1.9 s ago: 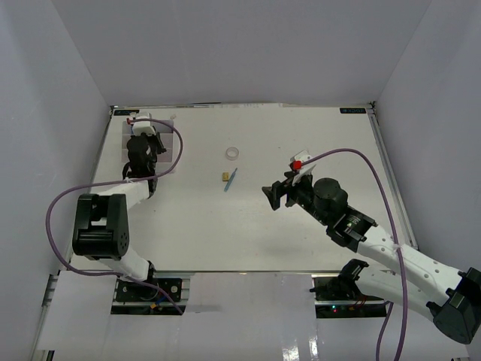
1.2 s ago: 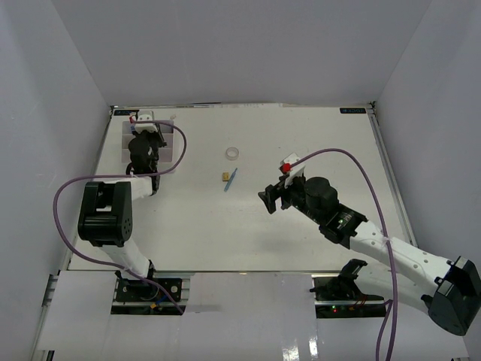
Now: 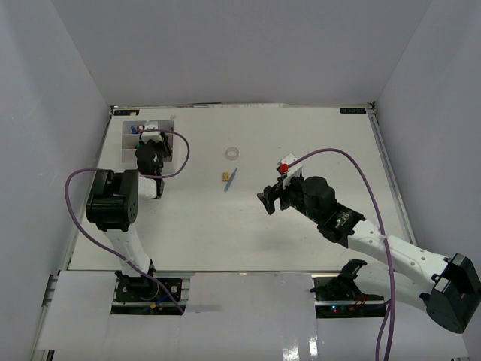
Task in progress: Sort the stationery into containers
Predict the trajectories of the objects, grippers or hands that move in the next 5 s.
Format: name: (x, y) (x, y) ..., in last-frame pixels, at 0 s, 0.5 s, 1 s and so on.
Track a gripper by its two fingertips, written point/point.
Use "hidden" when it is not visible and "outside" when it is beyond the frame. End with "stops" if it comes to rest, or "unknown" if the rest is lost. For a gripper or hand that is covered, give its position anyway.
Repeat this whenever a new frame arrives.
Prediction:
blue pen: (231, 180) (231, 180) (231, 180) (231, 180) hidden hidden hidden (244, 180) (250, 173) (255, 171) (256, 173)
robot's left gripper: (157, 136)/(166, 136) (143, 121)/(166, 118) (160, 142)/(182, 139) (199, 180)/(219, 180) (218, 187)/(233, 188) (224, 188)/(235, 189) (231, 190)/(233, 190) (241, 187)/(243, 188) (246, 183)/(247, 184) (249, 182)/(250, 184) (250, 185)/(251, 186)
robot's right gripper: (258, 194)/(277, 178) (260, 190)/(280, 176) (259, 197)/(280, 186) (259, 200)/(282, 192) (262, 198)/(285, 191) (266, 201)/(289, 195) (267, 199)/(291, 193) (266, 195)/(289, 188) (255, 180)/(273, 172) (252, 176)/(264, 169) (252, 172)/(260, 166)

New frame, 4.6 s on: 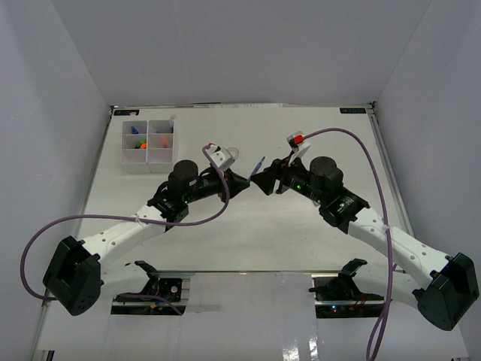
blue pen: (256, 171) (256, 173) (256, 175) (255, 177) (254, 176) (253, 176) (253, 176) (248, 173) (221, 160) (207, 159) (206, 159)
robot's left gripper: (249, 182)/(250, 184) (250, 185)/(250, 186) (250, 186)/(251, 188) (248, 181)/(254, 193) (255, 177)/(261, 190) (261, 180)/(262, 186) (262, 182)/(263, 184) (257, 182)/(258, 184) (229, 166)/(230, 167) (214, 169)/(216, 170) (208, 169)/(210, 170)
robot's right gripper: (251, 176)/(264, 169) (252, 172)/(260, 167) (252, 170)/(257, 167) (253, 169)/(255, 168) (251, 171)/(252, 169) (249, 173)/(250, 172) (250, 172)/(251, 170) (254, 173)/(271, 159) (272, 174)/(294, 164) (269, 193)/(283, 180) (266, 188)/(272, 180)

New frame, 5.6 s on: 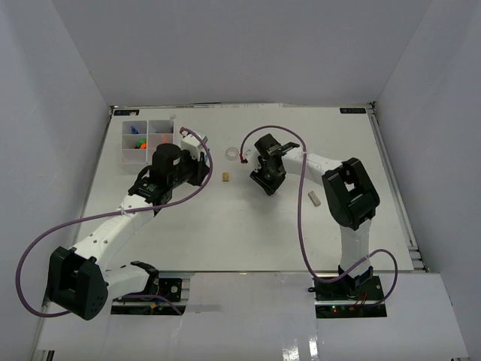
blue pen: (206, 159) (206, 159) (208, 162) (212, 168) (213, 169) (213, 170) (213, 171) (212, 171) (212, 168) (214, 162) (217, 155)
clear pen cap: hidden hidden hidden (231, 142) (221, 143) (216, 149) (215, 153) (213, 157) (213, 158) (215, 151) (218, 144)
robot's left gripper: (208, 168)/(210, 169) (208, 168)/(210, 169) (213, 169)/(214, 170) (221, 174)/(222, 176) (222, 175)/(224, 177) (223, 175)/(224, 177) (222, 176)/(223, 178) (222, 176)/(223, 178) (222, 173)/(224, 175) (223, 169)/(224, 171) (227, 159)/(228, 161)
robot's right gripper: (268, 194)/(272, 188) (269, 192)/(270, 190) (249, 149)/(251, 147) (228, 142)/(229, 140) (217, 146)/(218, 143) (214, 151)/(215, 148) (214, 153)/(215, 151) (211, 158)/(212, 156) (211, 160)/(212, 155) (215, 173)/(223, 149) (226, 151)/(243, 127)

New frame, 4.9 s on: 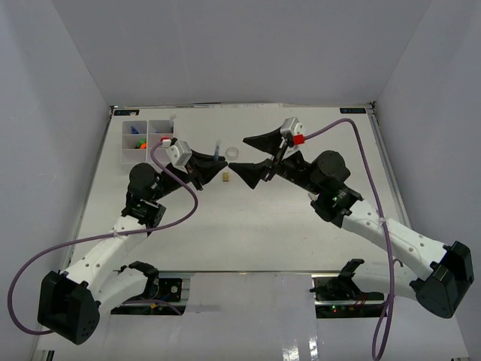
blue pen: (216, 155) (218, 156) (219, 157) (219, 157) (219, 158) (220, 157) (221, 154) (222, 151) (222, 154) (223, 164) (224, 175)
robot's left gripper: (226, 160)/(227, 162) (228, 160)/(229, 162) (228, 162)/(229, 164) (228, 163)/(229, 164) (228, 163)/(229, 165) (228, 163)/(229, 165) (229, 156)/(230, 158) (229, 153)/(230, 155) (228, 152)/(229, 154) (230, 157)/(231, 159) (231, 179)/(232, 181)
robot's right gripper: (229, 162)/(243, 138) (222, 135)/(239, 114) (215, 144)/(227, 129) (213, 146)/(221, 136) (214, 146)/(216, 143) (215, 148)/(217, 145) (217, 143)/(219, 140) (217, 142)/(219, 139) (216, 144)/(218, 141) (220, 146)/(222, 143) (222, 164)/(224, 161)

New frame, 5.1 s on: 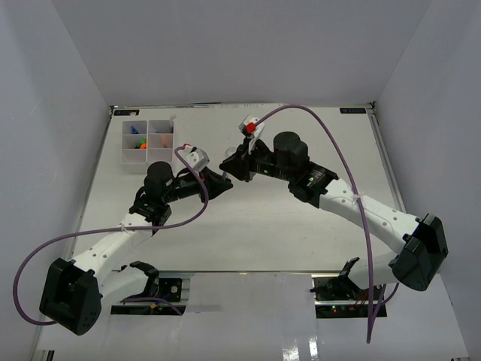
blue pen: (224, 177) (216, 168) (185, 148) (153, 127) (149, 124) (150, 122) (153, 122) hidden hidden hidden hidden
clear pen cap: hidden (218, 158) (184, 138) (149, 117) (145, 115) (147, 113) (150, 112) hidden hidden hidden hidden
robot's left gripper: (231, 181)/(232, 183) (229, 182)/(230, 184) (209, 162)/(211, 163) (158, 130)/(160, 130) (150, 126)/(152, 126) (157, 125)/(159, 126) (157, 123)/(160, 123) (156, 123)/(161, 124) (148, 121)/(164, 123) (183, 122)/(204, 125) (218, 158)/(237, 159)
robot's right gripper: (221, 165)/(223, 162) (227, 177)/(235, 168) (242, 179)/(260, 159) (249, 199)/(265, 179) (249, 199)/(265, 179) (250, 201)/(266, 180) (250, 202)/(264, 181) (249, 203)/(263, 182) (250, 202)/(264, 181) (256, 197)/(274, 179) (268, 204)/(289, 189)

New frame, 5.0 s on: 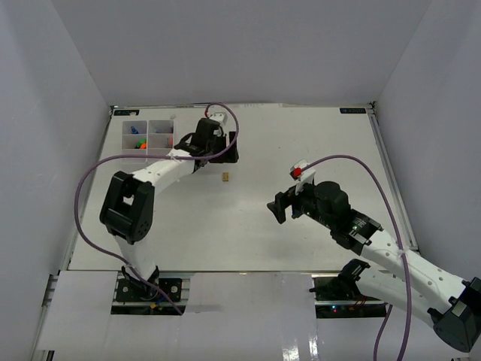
small yellow eraser: (225, 177) (225, 177) (225, 178) (175, 164) (138, 161) (132, 157) hidden hidden hidden hidden hidden
robot's left gripper: (217, 156)/(236, 156) (218, 176)/(231, 176) (224, 175)/(228, 175) (172, 161)/(176, 160) (133, 159)/(135, 156) (126, 156)/(129, 151) (126, 161)/(133, 148) (130, 163)/(146, 149) (140, 169)/(156, 157) (143, 167)/(158, 156) (145, 165)/(160, 155)
robot's right gripper: (268, 204)/(288, 189) (271, 205)/(292, 191) (272, 205)/(294, 191) (273, 206)/(295, 192) (273, 208)/(294, 193) (273, 209)/(294, 194) (274, 208)/(296, 194) (299, 195)/(324, 194) (311, 202)/(329, 204) (308, 203)/(325, 204) (310, 203)/(321, 202)

